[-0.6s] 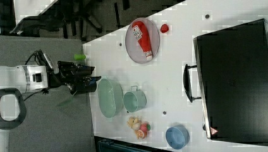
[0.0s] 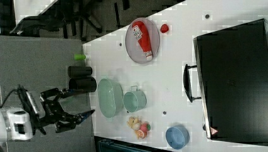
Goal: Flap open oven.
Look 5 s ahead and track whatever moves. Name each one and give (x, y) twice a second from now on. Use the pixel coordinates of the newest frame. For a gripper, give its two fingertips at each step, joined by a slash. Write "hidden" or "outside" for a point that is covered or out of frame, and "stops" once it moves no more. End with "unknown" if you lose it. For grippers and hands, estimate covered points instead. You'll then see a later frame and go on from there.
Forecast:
oven door with black handle: (200, 83) (200, 83) (200, 83) (200, 83) (200, 83) (200, 83) (199, 83) (198, 83) (197, 83) (194, 82) (192, 81)
black robot gripper: (83, 90)/(95, 110) (99, 92)/(108, 106) (115, 93)/(122, 101) (134, 94)/(139, 97) (176, 91)/(180, 93) (187, 87)/(191, 87) (191, 84)/(195, 82) (191, 83)/(195, 82) (191, 83)/(194, 83) (187, 84)/(189, 83) (183, 85)/(185, 84)

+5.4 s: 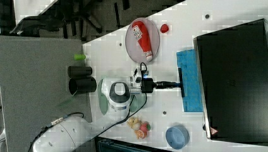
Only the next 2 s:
black robot gripper: (180, 85)/(182, 85) (143, 82)/(146, 83) (109, 79)/(112, 82) (102, 91)/(104, 95) (98, 97)/(100, 102)

